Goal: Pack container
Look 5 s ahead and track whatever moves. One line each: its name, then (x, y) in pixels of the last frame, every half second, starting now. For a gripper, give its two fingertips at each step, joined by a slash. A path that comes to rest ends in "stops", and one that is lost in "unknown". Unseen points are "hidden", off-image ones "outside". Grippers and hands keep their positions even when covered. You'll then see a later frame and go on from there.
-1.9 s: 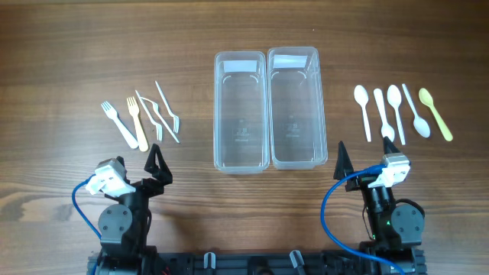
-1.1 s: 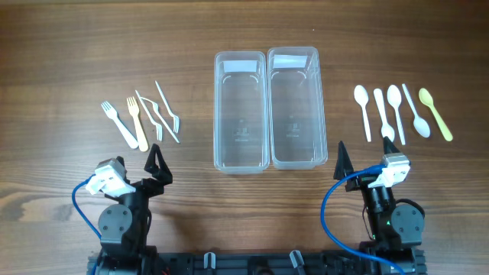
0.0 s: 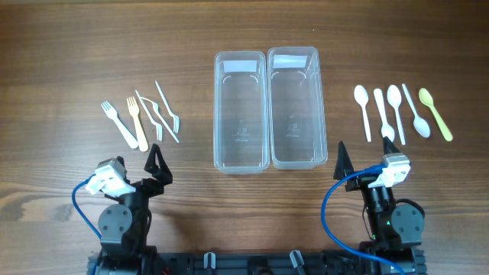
white plastic spoon: (364, 112) (364, 112) (364, 112) (364, 112) (364, 112) (364, 112) (364, 112) (361, 112) (366, 93) (352, 84) (310, 101)
robot's right gripper: (342, 143)/(382, 138) (362, 124)/(407, 124) (357, 83)/(403, 82) (360, 96)/(400, 92) (360, 103)/(381, 103) (360, 103)/(381, 103) (354, 114)/(374, 115) (361, 111)/(361, 111) (364, 94)/(364, 94) (346, 82)/(347, 82) (304, 96)/(305, 96)

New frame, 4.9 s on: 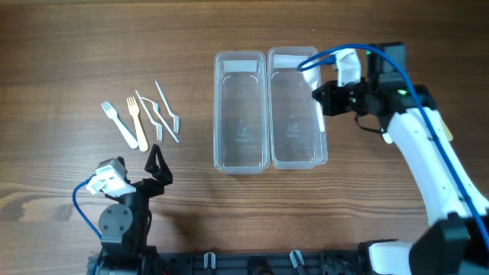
white plastic spoon: (316, 98) (290, 116) stops
robot's right gripper: (312, 94)/(313, 94) (279, 101)/(307, 92) (350, 89)/(378, 89) (379, 95)/(416, 100) (371, 109)/(398, 113) (372, 110)/(391, 112) (379, 114)/(382, 114) (379, 105)/(379, 105) (375, 101)/(392, 102) (368, 122)/(388, 124) (368, 121)/(387, 123)

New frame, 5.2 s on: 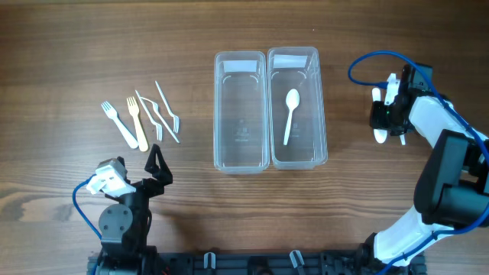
white plastic spoon: (291, 116) (291, 116) (291, 116) (291, 116) (291, 116) (303, 119) stops
white spoon with wide handle: (379, 116) (376, 114) (367, 99) (317, 88) (293, 105) (277, 117) stops
white plastic spoon: (397, 113) (397, 113) (397, 113) hidden (397, 113) hidden hidden (397, 113) (394, 113) (388, 112) (371, 112)
robot's right gripper: (373, 120)/(382, 122) (372, 124)/(373, 124) (371, 99)/(372, 99) (316, 94)/(317, 94) (291, 98)/(308, 94) (320, 96)/(354, 95) (380, 93)/(407, 97) (377, 102)/(405, 106) (381, 107)/(408, 111) (383, 110)/(387, 111) (369, 110)/(370, 110)

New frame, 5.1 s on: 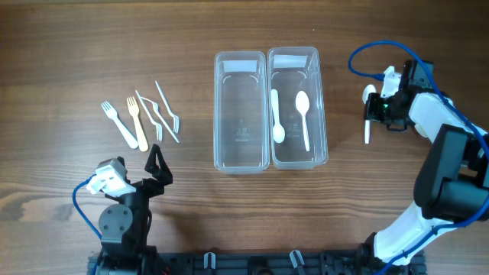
white plastic spoon: (368, 112) (368, 84) (329, 92) (296, 102) (296, 124) stops
translucent white spoon: (416, 113) (416, 113) hidden hidden hidden (416, 113) (416, 113) (416, 113) (416, 113) (411, 112) (406, 113)
robot's right gripper: (366, 111)/(366, 111) (372, 78)/(372, 78) (329, 86)/(330, 86) (292, 94)/(303, 91) (332, 84)/(348, 84) (409, 91)/(436, 96) (401, 98)/(425, 102) (404, 104)/(425, 109) (398, 106)/(417, 110) (392, 106)/(411, 110) (388, 108)/(405, 112)

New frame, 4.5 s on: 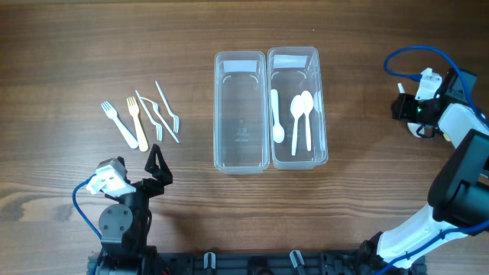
translucent white spoon: (410, 112) (406, 113) (402, 113) (393, 110) (384, 106) (372, 100) (345, 85) (300, 85) (293, 93) (286, 101) (284, 102)
robot's right gripper: (392, 106)/(409, 110) (388, 108)/(405, 113) (393, 111)/(401, 112) (390, 115)/(401, 115) (393, 108)/(394, 108) (371, 97)/(371, 97) (344, 87)/(344, 87) (299, 87)/(299, 87) (294, 86)/(295, 86) (309, 79)/(312, 78) (427, 80)/(435, 86)

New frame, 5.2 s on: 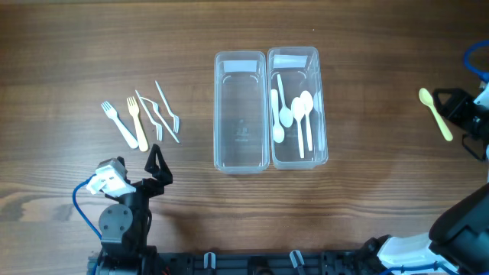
yellow plastic spoon: (435, 114) (435, 114) (435, 114) (433, 115) (429, 116) (417, 117) (408, 116) (404, 107) (393, 70) (323, 77) (304, 92)
robot's right gripper: (435, 93)/(449, 101) (439, 99)/(470, 106) (431, 97)/(466, 96) (418, 113)/(448, 113) (415, 116)/(437, 116) (389, 106)/(406, 107) (404, 111)/(406, 112) (400, 107)/(403, 108) (388, 62)/(389, 63) (311, 66)/(313, 66) (297, 78)/(305, 76)

